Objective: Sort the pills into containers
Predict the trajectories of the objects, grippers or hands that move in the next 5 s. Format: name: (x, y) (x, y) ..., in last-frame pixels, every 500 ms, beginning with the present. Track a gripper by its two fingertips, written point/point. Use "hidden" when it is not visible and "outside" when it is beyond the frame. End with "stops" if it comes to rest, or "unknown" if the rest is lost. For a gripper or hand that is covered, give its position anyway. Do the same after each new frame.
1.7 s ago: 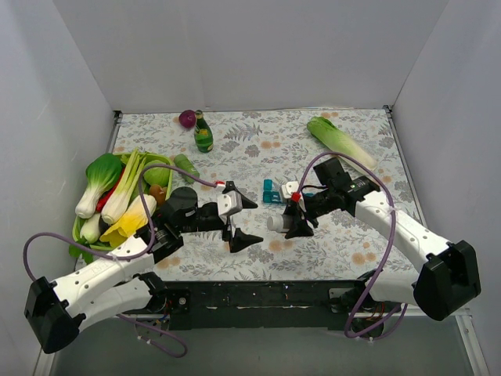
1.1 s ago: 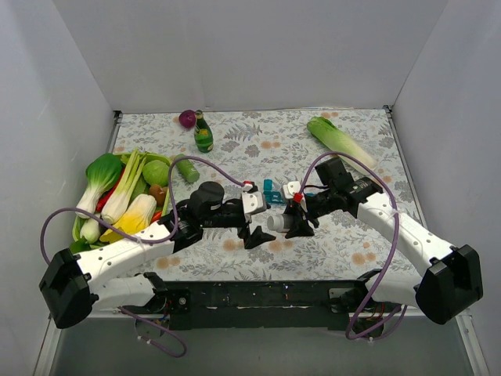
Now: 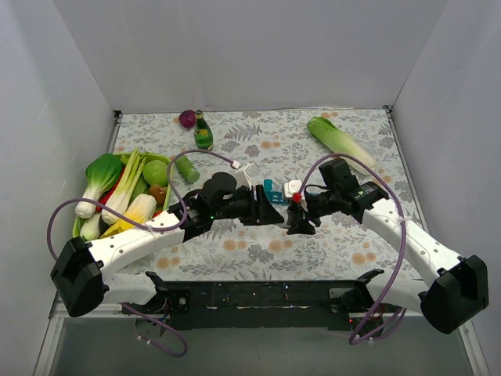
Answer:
robot's left gripper: (276, 220)/(283, 219) (277, 221)/(290, 210) (258, 220)/(270, 225) (266, 206)/(270, 237) (277, 210)/(280, 227) (279, 215)/(284, 223) (278, 220)/(286, 213) (259, 227)/(275, 225) (251, 209)/(257, 241) (270, 211)/(272, 244) (280, 216)/(281, 230)

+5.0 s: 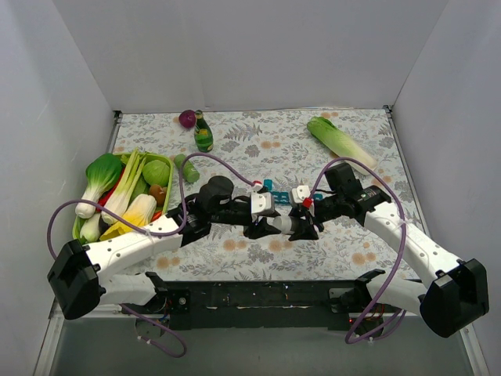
white bottle cap: (276, 224) hidden (279, 219) (271, 218) (221, 224) hidden (203, 226) (203, 226) hidden hidden hidden
robot's left gripper: (280, 217)/(281, 230) (278, 220)/(283, 226) (277, 221)/(284, 215) (269, 219)/(275, 212) (218, 225)/(226, 219) (192, 231)/(213, 219) (209, 216)/(231, 206) (251, 211)/(263, 222) (277, 211)/(295, 222) (284, 211)/(299, 216) (289, 215)/(299, 216)
robot's right gripper: (287, 238)/(283, 222) (288, 238)/(285, 222) (288, 233)/(286, 217) (289, 229)/(288, 213) stops

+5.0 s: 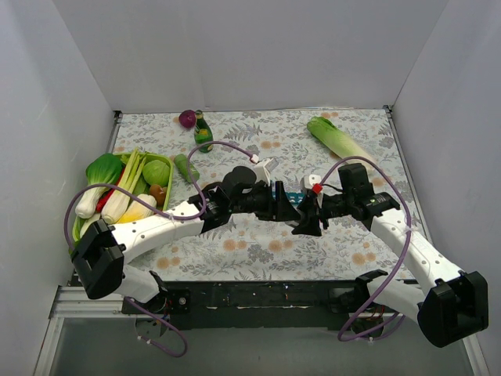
white pill bottle: (297, 218) (299, 214) (298, 207) (304, 178) (354, 132) (379, 102) (333, 137) (308, 138) (312, 133) (306, 159) (294, 191)
robot's left gripper: (289, 215)/(299, 216) (289, 213)/(298, 211) (289, 209)/(298, 207) (251, 158)/(270, 155) (218, 171)/(239, 171) (222, 173)/(245, 174) (223, 183)/(245, 186) (221, 189)/(244, 194) (218, 190)/(241, 196) (217, 192)/(240, 199) (214, 204)/(237, 211)
robot's right gripper: (291, 230)/(290, 215) (291, 226)/(290, 212) (291, 223)/(289, 208) (289, 187)/(289, 171) (314, 121)/(320, 103) (363, 116)/(377, 88) (315, 143)/(325, 127) (287, 146)/(295, 131) (295, 142)/(304, 125) (294, 167)/(301, 148) (289, 202)/(292, 187)

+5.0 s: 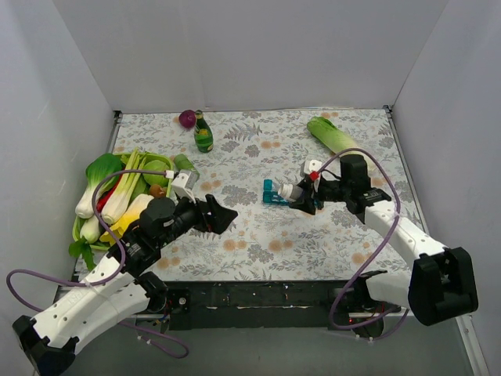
white pill bottle: (294, 193) (287, 197) (283, 196) (283, 194) (282, 193) (281, 192) stops

